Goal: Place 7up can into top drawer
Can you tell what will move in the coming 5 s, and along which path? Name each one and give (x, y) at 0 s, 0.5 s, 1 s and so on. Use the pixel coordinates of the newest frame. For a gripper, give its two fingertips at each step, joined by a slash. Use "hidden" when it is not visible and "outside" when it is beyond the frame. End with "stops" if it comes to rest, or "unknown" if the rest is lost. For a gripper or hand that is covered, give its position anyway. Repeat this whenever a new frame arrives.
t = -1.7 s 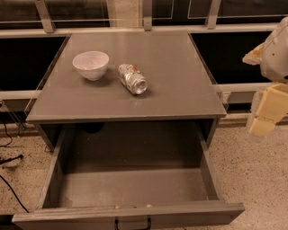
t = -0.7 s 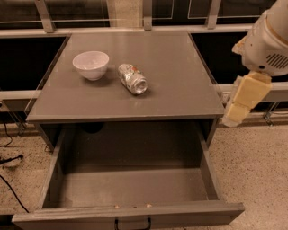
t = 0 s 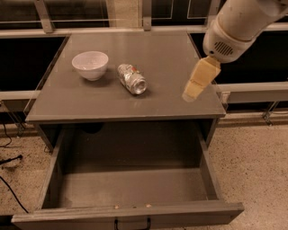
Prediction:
gripper: (187, 99)/(207, 44) (169, 93)/(192, 42) (161, 93)/(186, 43) (154, 94)/(181, 47) (140, 95)/(170, 53) (128, 96)/(159, 60) (125, 96)/(156, 64) (124, 96)/(155, 66) (121, 96)/(151, 66) (119, 95)/(148, 67) (117, 94)/(145, 67)

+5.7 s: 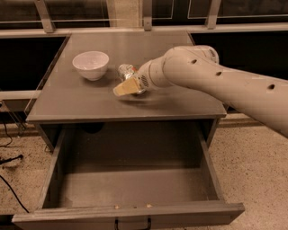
silver 7up can: (133, 79) (132, 79) (132, 78) (132, 77) (133, 72) (136, 67) (137, 59) (138, 51) (135, 52) (135, 59) (138, 64)
gripper: (115, 92)/(141, 67) (118, 89)/(139, 69) (122, 87)/(138, 71) (125, 84)/(137, 71) (126, 80)/(139, 67) (130, 75)/(142, 61) (134, 66)/(144, 51) (137, 60)/(146, 43) (133, 61)/(144, 43) (135, 68)/(145, 48) (138, 75)/(148, 53)

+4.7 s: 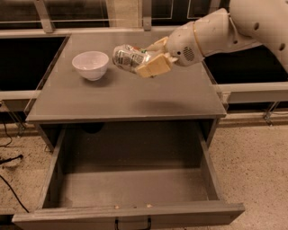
silver 7up can: (135, 61) (140, 66) (141, 76) (140, 87) (140, 102) (139, 121) (139, 144) (138, 151) (136, 159) (134, 167) (132, 171)
gripper: (135, 71)/(145, 50) (139, 77)/(149, 55) (141, 87)/(150, 64) (141, 100)/(150, 74) (140, 117)/(148, 88) (139, 137)/(146, 106) (140, 161)/(145, 128) (139, 168)/(143, 135) (137, 176)/(141, 144) (136, 184)/(139, 152) (135, 187)/(136, 157)

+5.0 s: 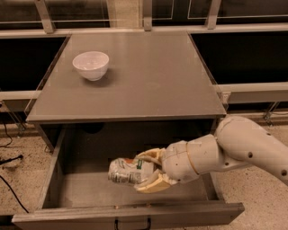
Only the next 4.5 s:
silver 7up can: (132, 171) (128, 172) (127, 172) (125, 171) (122, 168) (120, 167) (120, 166) (120, 166) (120, 167) (119, 169)
gripper: (135, 187)/(136, 157) (132, 187)/(132, 158) (131, 186)/(130, 158) (129, 185)/(129, 158) (125, 181)/(126, 156) (122, 179)/(125, 155) (122, 178)/(125, 155) (122, 178)/(125, 155) (122, 179)/(125, 155) (127, 194)/(129, 146)

